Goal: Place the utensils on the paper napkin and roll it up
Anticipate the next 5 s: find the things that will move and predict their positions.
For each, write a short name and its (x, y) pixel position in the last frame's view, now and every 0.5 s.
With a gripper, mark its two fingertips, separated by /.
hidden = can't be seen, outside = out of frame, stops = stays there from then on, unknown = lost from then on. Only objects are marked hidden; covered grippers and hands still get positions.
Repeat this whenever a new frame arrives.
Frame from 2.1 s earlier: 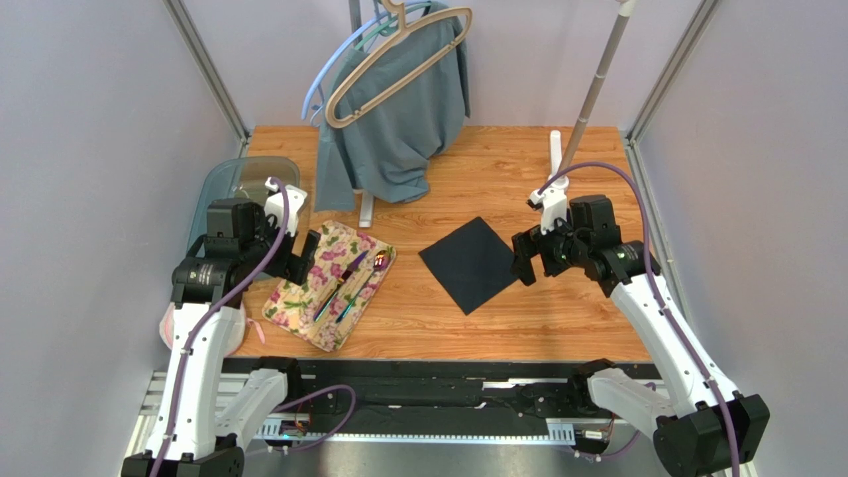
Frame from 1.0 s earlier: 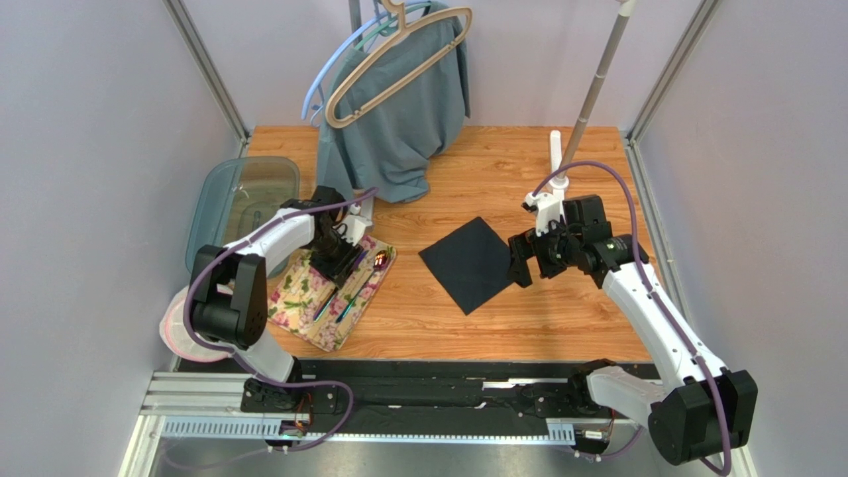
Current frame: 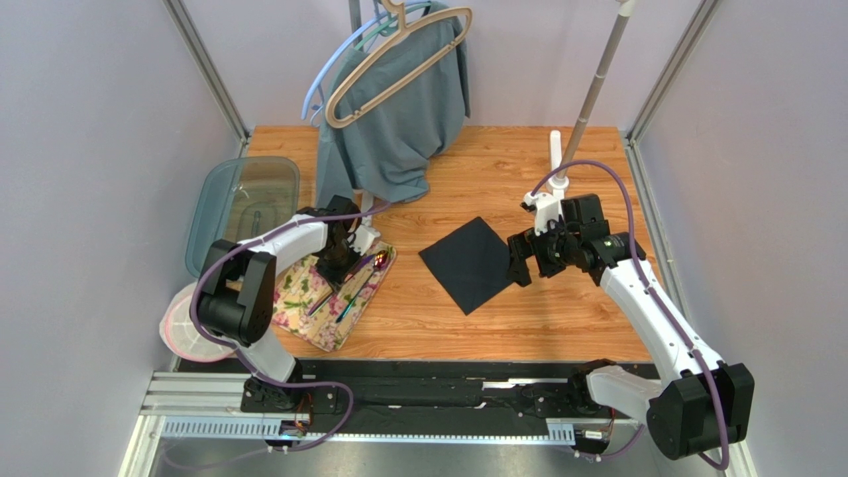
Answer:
iridescent knife: (339, 285) (344, 276) (391, 252) (462, 222) (473, 231) (472, 238) (470, 243) stops
robot's left gripper: (338, 290)/(338, 290) (343, 279)/(343, 279) (378, 258)/(378, 258) (462, 229)/(462, 229) (478, 232)/(478, 232) (477, 240)/(477, 240) (474, 248)/(474, 248) (471, 251)/(476, 251) (467, 247)/(480, 247) (437, 224)/(450, 228) (360, 269)/(371, 278)
robot's right gripper: (508, 276)/(538, 260) (509, 275)/(539, 259) (519, 265)/(553, 256) (528, 259)/(564, 253) (533, 251)/(570, 245) stops

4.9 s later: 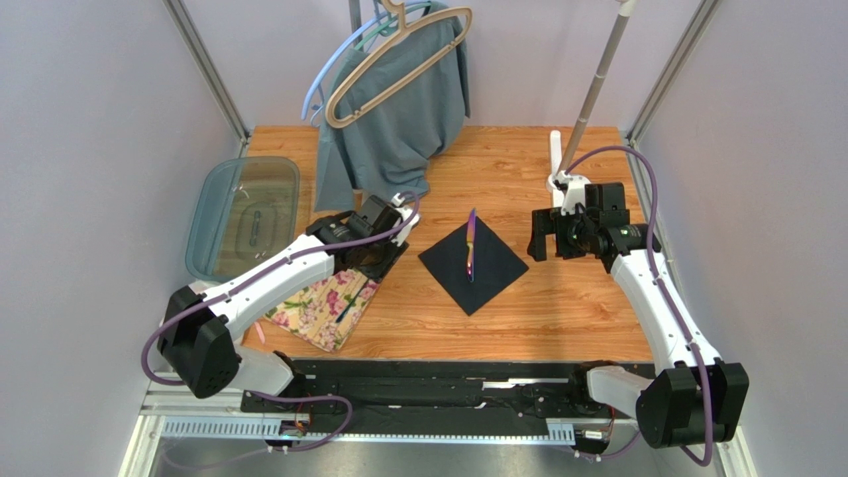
iridescent spoon: (363, 285) (363, 285) (363, 284) (363, 279) (395, 264) (459, 247) (480, 255) (485, 253) (482, 250) stops
robot's left gripper: (372, 264)/(384, 274) (357, 275)/(365, 283) (367, 275)/(375, 281) (370, 271)/(370, 271) (406, 245)/(406, 245) (471, 233)/(471, 233) (489, 239)/(489, 239) (490, 239)/(490, 239) (485, 234)/(485, 234) stops

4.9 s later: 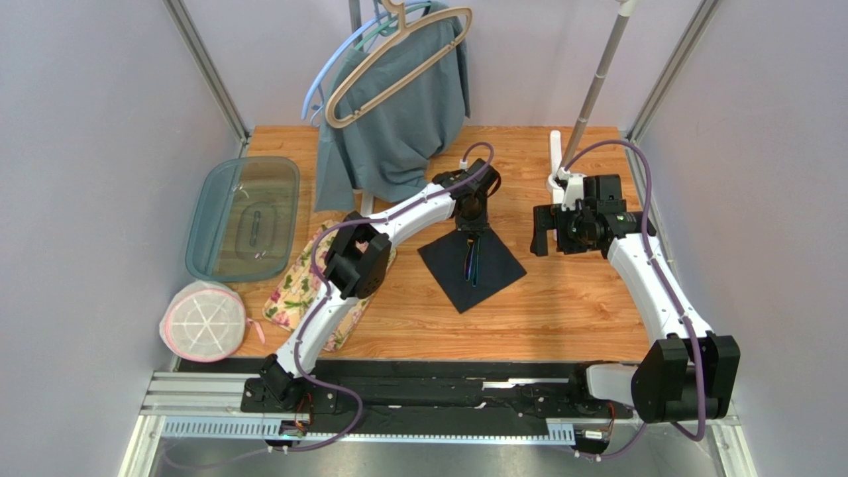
robot's left gripper: (479, 232)/(480, 232) (468, 231)/(481, 232) (412, 212)/(443, 228) (365, 252)/(388, 276) (368, 264)/(389, 287) (371, 263)/(390, 286) (372, 263)/(391, 287) (372, 263)/(392, 286) (370, 262)/(393, 281) stops
robot's right gripper: (533, 249)/(568, 245) (522, 253)/(555, 249) (480, 270)/(508, 260) (454, 290)/(475, 278) (447, 291)/(458, 284) (456, 301)/(461, 297) (467, 310)/(472, 304) (472, 321)/(477, 301) (470, 319)/(472, 301) (467, 314)/(466, 307) (466, 316)/(466, 316)

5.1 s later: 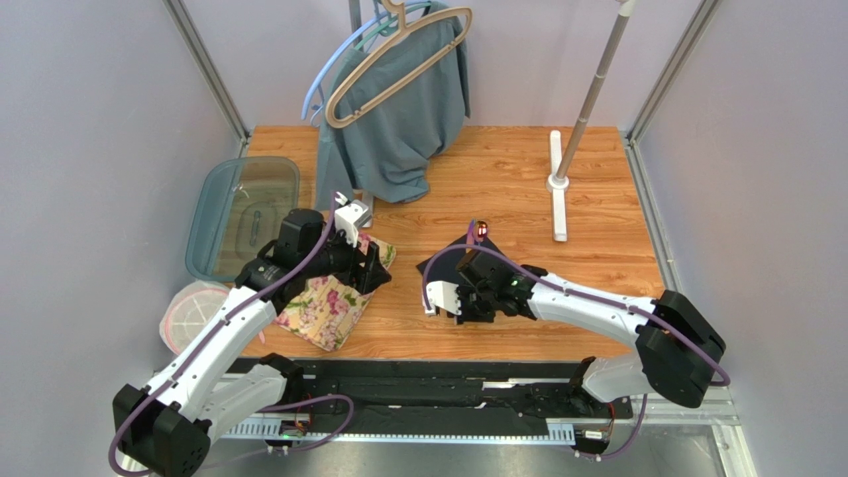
robot's left gripper: (367, 259)/(390, 276) (361, 260)/(383, 284) (389, 278)/(395, 308) (427, 296)/(426, 310) (454, 298)/(453, 299) (459, 290)/(459, 290) (460, 288)/(460, 288) (467, 288)/(467, 288) (458, 284)/(458, 285) stops
robot's right gripper: (465, 315)/(465, 315) (471, 296)/(471, 296) (468, 281)/(468, 280) (470, 276)/(471, 271) (470, 275)/(471, 270) (467, 264)/(469, 258) (490, 262)/(496, 260) (494, 281)/(500, 284) (491, 281)/(494, 283) (484, 288)/(485, 289) (485, 292)/(487, 293)

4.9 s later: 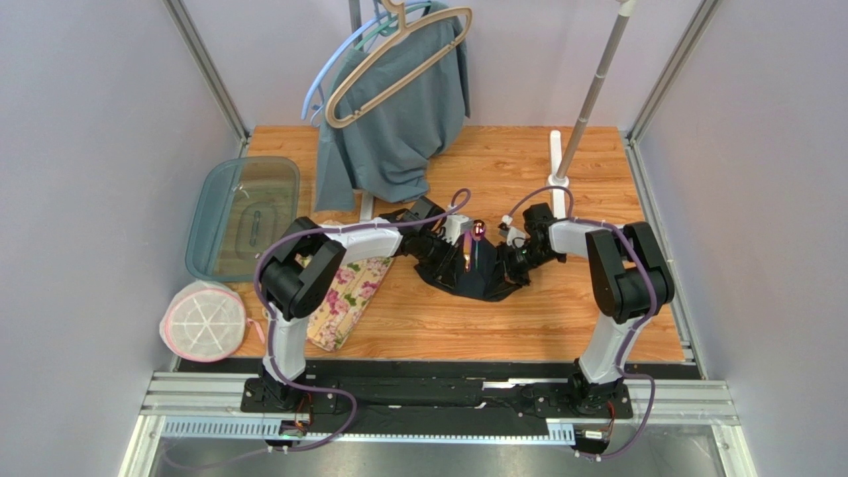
black paper napkin: (470, 268) (466, 262) (465, 260) (465, 260) (466, 260) (464, 260) (460, 260) stops
robot's left gripper: (454, 285)/(455, 286) (475, 273)/(478, 274) (474, 273)/(477, 273) (474, 272)/(476, 272) (474, 272)/(476, 272) (474, 272)/(476, 272) (474, 272)/(476, 271) (474, 272)/(476, 271) (471, 270)/(473, 270) (466, 268)/(467, 268) (464, 270)/(466, 270)
robot's right gripper: (485, 293)/(487, 293) (486, 286)/(487, 286) (486, 284)/(488, 284) (486, 275)/(491, 276) (501, 260)/(524, 265) (491, 259)/(507, 267) (487, 264)/(491, 268) (483, 265)/(483, 265) (485, 270)/(485, 270) (484, 269)/(484, 269) (470, 259)/(470, 259)

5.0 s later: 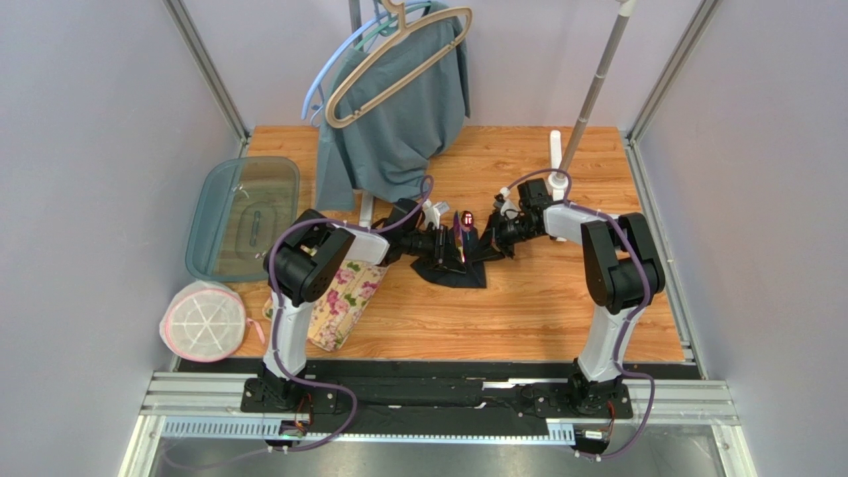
robot's left gripper: (464, 270)/(466, 270) (464, 270)/(466, 270) (462, 271)/(464, 271) (456, 270)/(458, 270) (449, 282)/(450, 282) (449, 282)/(449, 282) (442, 273)/(449, 272) (443, 265)/(451, 264) (447, 265)/(448, 265) stops
robot's right gripper: (468, 258)/(468, 258) (461, 254)/(461, 254) (457, 256)/(457, 256) (459, 257)/(459, 257) (456, 256)/(456, 256) (448, 258)/(448, 258) (446, 258)/(446, 258) (445, 258)/(445, 258) (444, 257)/(444, 257) (448, 241)/(451, 243) (455, 247)/(456, 248)

